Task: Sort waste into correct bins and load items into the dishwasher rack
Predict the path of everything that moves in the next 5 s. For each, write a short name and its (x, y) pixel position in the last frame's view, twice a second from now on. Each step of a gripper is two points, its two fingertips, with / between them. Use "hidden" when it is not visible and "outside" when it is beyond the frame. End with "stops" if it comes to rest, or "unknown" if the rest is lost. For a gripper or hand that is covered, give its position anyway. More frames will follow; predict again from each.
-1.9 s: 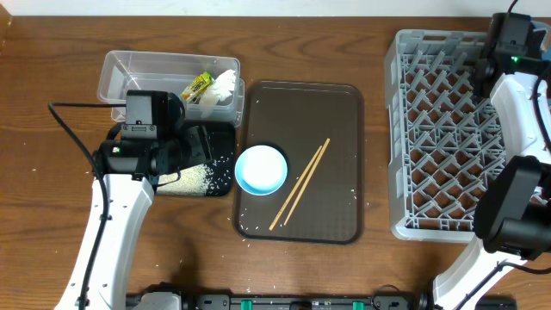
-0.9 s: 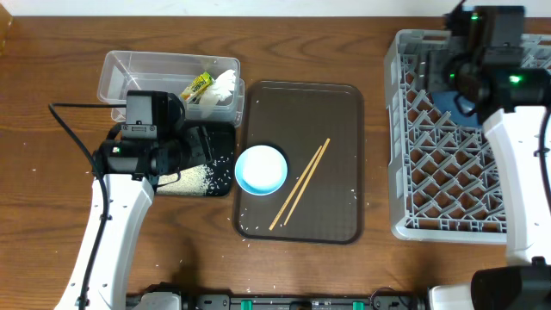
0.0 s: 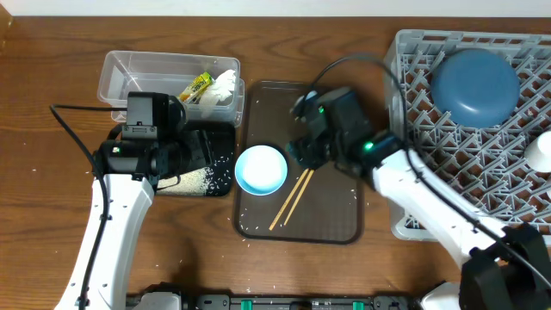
small light blue bowl: (261, 170) (261, 170) (266, 171) (332, 100) (444, 109) (496, 115) (464, 126) (453, 139) stops
right gripper: (293, 150)/(303, 116) (278, 163)/(288, 161) (281, 164)/(289, 161) (350, 105)/(362, 103) (446, 107)/(454, 112) (488, 111)/(495, 119) (456, 121)/(465, 127) (423, 135)/(435, 139) (375, 147)/(389, 152) (327, 159)/(342, 164) (309, 163)/(322, 168)

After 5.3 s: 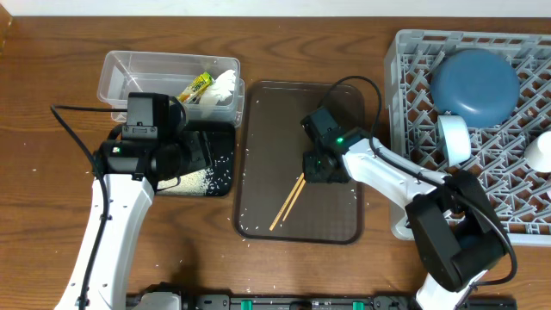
wooden chopstick: (306, 178) (306, 178) (303, 177) (303, 177) (310, 178) (335, 179) (393, 154) (415, 156) (413, 163) stops
wooden chopstick: (295, 188) (295, 188) (294, 187) (294, 187) (293, 186) (293, 186) (293, 186) (293, 186) (293, 186) (295, 187) (312, 183)
right gripper: (309, 162)/(320, 166) (309, 160)/(319, 164) (308, 159)/(315, 163) (308, 159)/(314, 162) (315, 160)/(321, 163) (332, 157)/(338, 157) (389, 135)/(395, 135) (409, 131)/(418, 131) (369, 130)/(390, 131) (301, 160)/(316, 165) (312, 164)/(318, 165)

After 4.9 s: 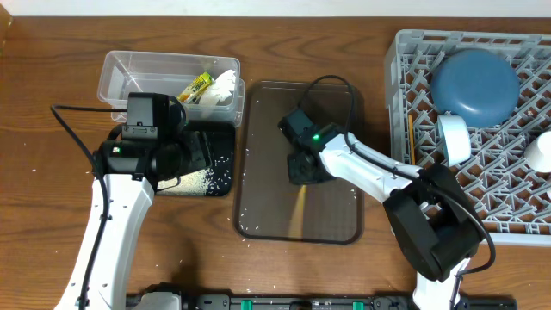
wooden chopstick: (302, 189) (353, 157) (398, 136) (414, 158) (412, 162) stops
left gripper: (121, 134)/(183, 133) (121, 134)/(183, 133) (121, 134)/(183, 133) (121, 138)/(184, 136) (122, 155)/(185, 149) (126, 185)/(189, 176) (127, 201)/(190, 190) stops
right gripper: (302, 170)/(308, 171) (351, 141)/(357, 141) (395, 120)/(401, 120) (418, 127)/(431, 128) (437, 122)/(475, 126) (434, 156)/(487, 163) (419, 194)/(479, 203) (420, 188)/(479, 195) (422, 175)/(479, 179) (417, 171)/(471, 175) (417, 172)/(469, 176)

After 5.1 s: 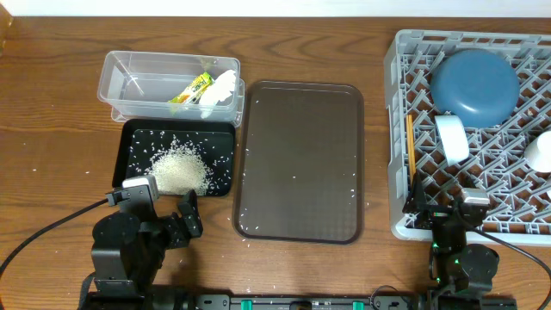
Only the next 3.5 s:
left gripper: (127, 201)/(191, 190) (127, 201)/(191, 190) (120, 207)/(186, 195) (135, 185)/(189, 172) (135, 185)/(189, 172) (135, 185)/(189, 171) (143, 180)/(191, 172) (147, 177)/(193, 172)

